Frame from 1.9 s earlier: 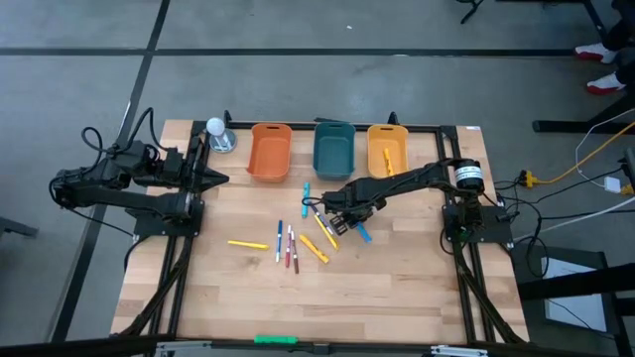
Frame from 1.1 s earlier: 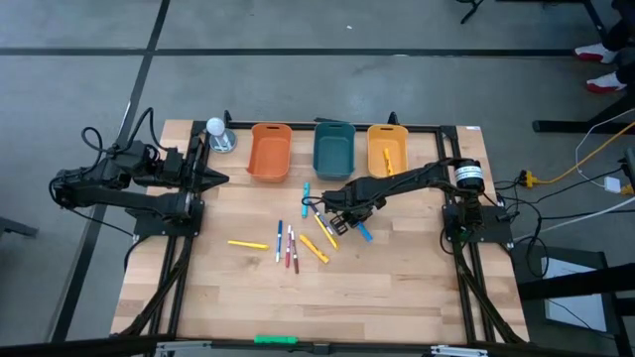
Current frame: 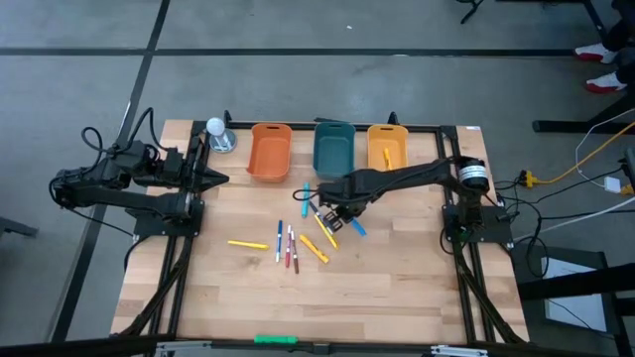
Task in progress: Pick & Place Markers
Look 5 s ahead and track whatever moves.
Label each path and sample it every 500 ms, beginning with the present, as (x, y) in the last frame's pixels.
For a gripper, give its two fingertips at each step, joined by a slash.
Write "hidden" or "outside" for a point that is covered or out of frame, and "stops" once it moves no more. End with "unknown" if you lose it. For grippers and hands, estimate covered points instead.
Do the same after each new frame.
blue marker: (353, 220) (354, 210) (357, 194) (357, 175) (357, 153) (365, 128) (377, 107) (392, 90) (406, 81) (413, 82) (416, 93)
robot's right gripper: (346, 216)/(349, 214) (345, 205)/(348, 203) (350, 187)/(353, 184) (350, 170)/(353, 167) (349, 148)/(352, 144) (359, 120)/(363, 116) (371, 99)/(375, 95) (389, 80)/(394, 77) (404, 71)/(408, 68) (407, 73)/(411, 71) (413, 86)/(418, 85)

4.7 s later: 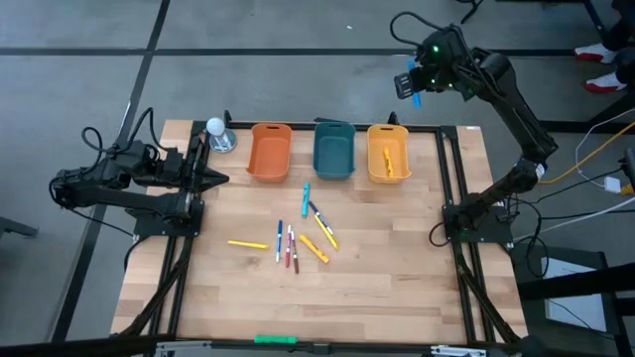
blue marker: (414, 84) (417, 98) (414, 112) (409, 127) (403, 136) (396, 145) (390, 153) (387, 156) (384, 158) stops
robot's right gripper: (411, 77)/(416, 76) (413, 92)/(417, 90) (411, 107)/(415, 106) (405, 123)/(409, 122) (397, 135)/(400, 134) (387, 142)/(391, 141) (387, 149)/(390, 149) (384, 153)/(387, 153) (381, 158)/(384, 157) stops

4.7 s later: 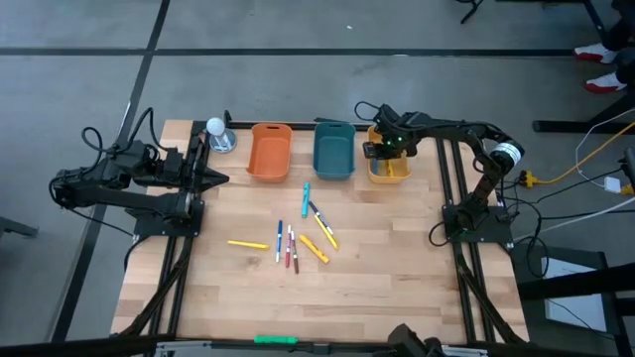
robot's right gripper: (377, 159)/(382, 159) (382, 156)/(382, 156) (385, 147)/(385, 147) (377, 135)/(377, 135) (370, 121)/(370, 121) (363, 121)/(363, 121) (353, 142)/(353, 142) (338, 171)/(338, 171) (328, 193)/(328, 193) (326, 205)/(326, 205) (324, 210)/(324, 210)

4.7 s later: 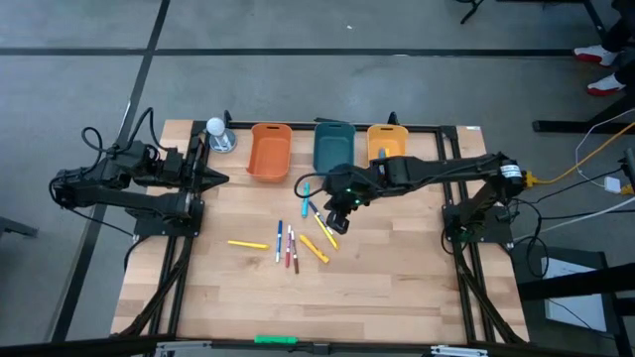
robot's right gripper: (325, 207)/(325, 207) (323, 212)/(323, 212) (326, 215)/(326, 215) (328, 214)/(328, 214) (328, 218)/(328, 218) (327, 219)/(329, 216) (326, 220)/(330, 214) (326, 220)/(332, 211) (327, 221)/(333, 212) (323, 221)/(329, 212) (321, 217)/(327, 209)

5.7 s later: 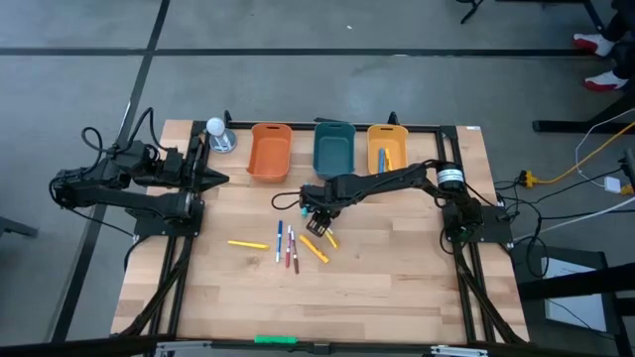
white marker with navy cap: (320, 218) (323, 216) (327, 215) (328, 214) (328, 212) (325, 206) (319, 194) (316, 175) (318, 155) (323, 131) (329, 113)
robot's right gripper: (320, 219)/(326, 211) (322, 218)/(328, 210) (323, 217)/(328, 211) (325, 215)/(326, 214) (326, 215)/(327, 214) (322, 207)/(323, 206) (316, 195)/(317, 194) (313, 174)/(314, 173) (318, 153)/(319, 152) (326, 133)/(327, 132) (330, 113)/(332, 112)

